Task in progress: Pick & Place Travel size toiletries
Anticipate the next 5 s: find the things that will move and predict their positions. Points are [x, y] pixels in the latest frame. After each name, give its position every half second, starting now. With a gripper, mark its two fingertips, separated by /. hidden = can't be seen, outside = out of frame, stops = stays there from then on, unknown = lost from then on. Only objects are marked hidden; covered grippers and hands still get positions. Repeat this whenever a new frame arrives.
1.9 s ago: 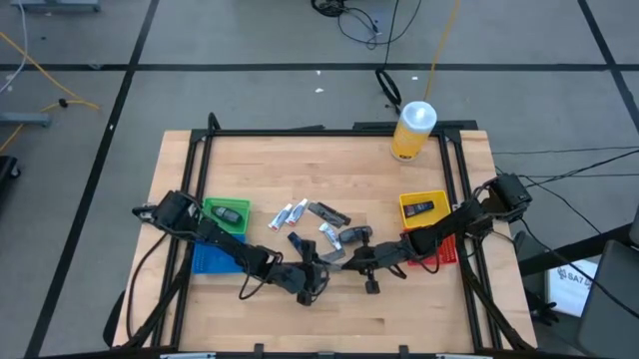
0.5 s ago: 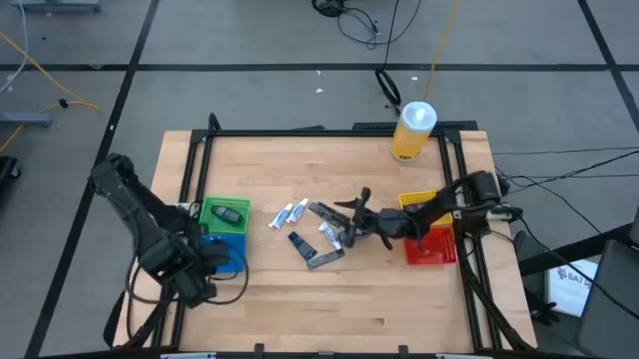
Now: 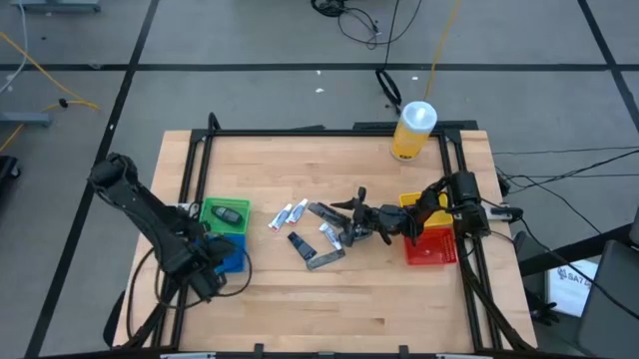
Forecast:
robot's left gripper: [221, 250]/[221, 252] [221, 249]/[224, 260] [253, 227]/[262, 243] [285, 211]/[293, 223] [313, 196]/[317, 207] [324, 186]/[329, 195] [319, 172]/[326, 179] [320, 183]/[327, 191] [320, 194]/[326, 203] [318, 192]/[324, 201] [310, 189]/[317, 199]
robot's right gripper: [327, 215]/[330, 205] [327, 216]/[330, 207] [327, 216]/[330, 207] [327, 216]/[329, 206] [351, 213]/[353, 199] [345, 226]/[349, 209] [324, 248]/[324, 232] [326, 241]/[331, 225] [327, 243]/[332, 228] [328, 242]/[331, 230] [325, 244]/[328, 233]

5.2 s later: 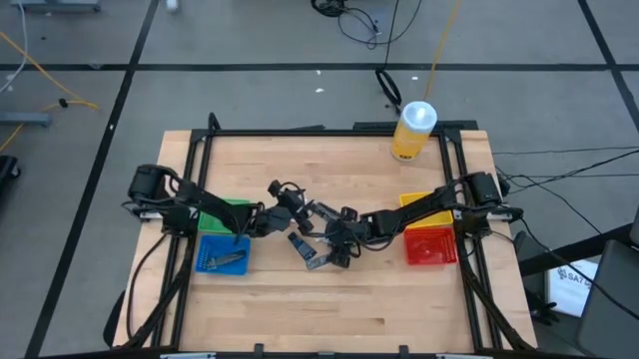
white toothpaste tube: [329, 236] hidden hidden hidden hidden hidden hidden [429, 240] stops
robot's left gripper: [308, 190]/[315, 199] [304, 188]/[312, 197] [304, 190]/[312, 198] [304, 190]/[312, 198] [304, 190]/[312, 198] [304, 190]/[312, 198] [305, 191]/[313, 199] [302, 203]/[305, 215] [305, 229]/[302, 243] [307, 237]/[298, 255] [304, 238]/[299, 248]
robot's right gripper: [327, 245]/[329, 234] [328, 239]/[328, 237] [411, 245]/[412, 244] [430, 248]/[430, 246] [437, 249]/[438, 239] [375, 235]/[378, 226] [343, 221]/[345, 212] [339, 229]/[341, 220] stops

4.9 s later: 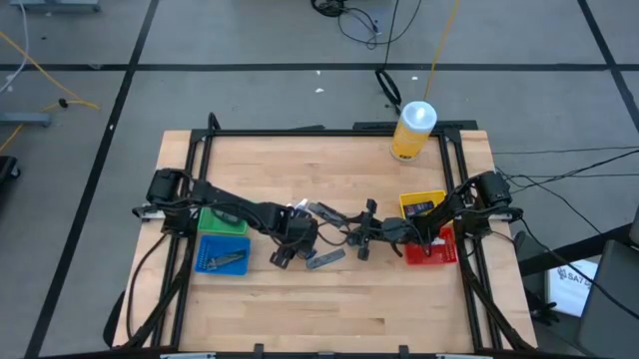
dark blue tube: [302, 245] [312, 235] [320, 230] [326, 229] [333, 228] [367, 220] [408, 211] [417, 213] [418, 215] [418, 217] hidden
robot's left gripper: [305, 238]/[299, 250] [299, 227]/[298, 234] [318, 235]/[317, 241] [325, 231]/[325, 236] [329, 230]/[328, 235] [333, 209]/[328, 228] [328, 195]/[333, 213] [326, 203]/[334, 220] stops
robot's right gripper: [339, 230]/[341, 222] [339, 230]/[341, 222] [349, 234]/[348, 222] [339, 237]/[336, 225] [337, 232]/[336, 229] [358, 219]/[358, 219] [424, 207]/[424, 207] [424, 213]/[424, 213] [426, 216]/[429, 215] [420, 200]/[427, 195] [358, 211]/[358, 202]

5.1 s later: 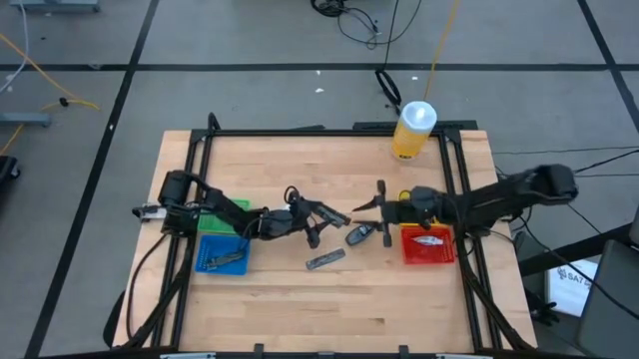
robot's left gripper: [325, 202]/[334, 219] [330, 208]/[336, 226] [328, 210]/[326, 229] [330, 208]/[327, 221] [326, 212]/[325, 218] [328, 205]/[328, 207] [317, 199]/[317, 209] [317, 200]/[317, 215] [316, 203]/[316, 210] [309, 198]/[309, 206] [277, 200]/[277, 210]
robot's right gripper: [354, 218]/[353, 209] [344, 218]/[345, 208] [342, 212]/[346, 197] [344, 221]/[346, 207] stops

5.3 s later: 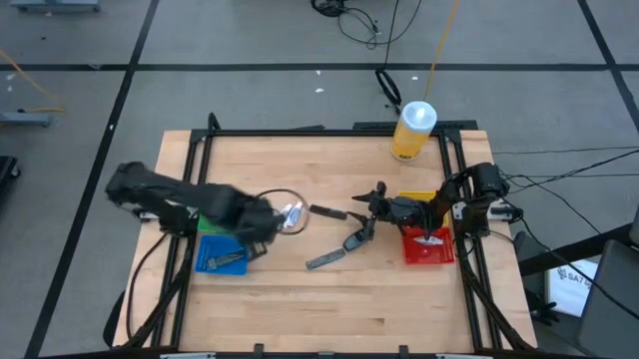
white toothpaste tube: [294, 214] [294, 214] [294, 214] [294, 214] [294, 214] [294, 214] [294, 215] [295, 223] [327, 204] [339, 200] [343, 202]
robot's left gripper: [246, 225]/[250, 233] [207, 265]/[211, 274] [201, 248]/[202, 257] [203, 234]/[208, 254] [266, 212]/[281, 227] [303, 196]/[315, 204] [299, 208]/[310, 212] [303, 216]/[307, 218] [339, 199]/[341, 202] [357, 192]/[359, 196] [359, 196]/[360, 201]

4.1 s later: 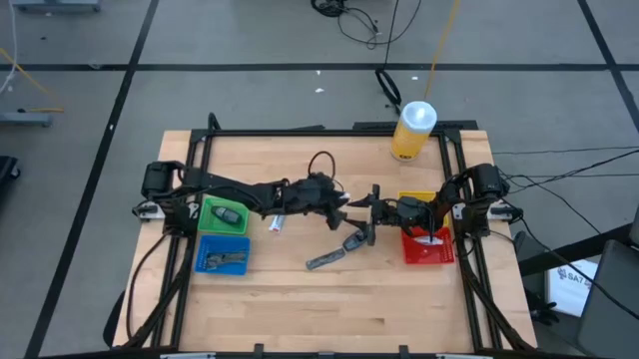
white toothpaste tube: [335, 199] [340, 201] [344, 202] [346, 200] [345, 197] [345, 196] [345, 195] [345, 197] [348, 202] [358, 206] [420, 236]
robot's left gripper: [347, 195]/[349, 199] [358, 193]/[359, 198] [358, 197]/[360, 202] [358, 194]/[360, 199] [356, 190]/[358, 195] [356, 189]/[358, 194] [356, 188]/[358, 193] [357, 189]/[360, 198] [327, 163]/[338, 183] [312, 180]/[321, 191] [318, 187]/[327, 198]
robot's right gripper: [344, 219]/[346, 205] [338, 218]/[339, 205] [337, 207]/[342, 194] [342, 200]/[345, 194] [341, 199]/[342, 197] [338, 205]/[343, 193] [340, 199]/[341, 197] [340, 200]/[340, 200] [340, 203]/[340, 203] [359, 211]/[359, 211] [446, 252]/[446, 252]

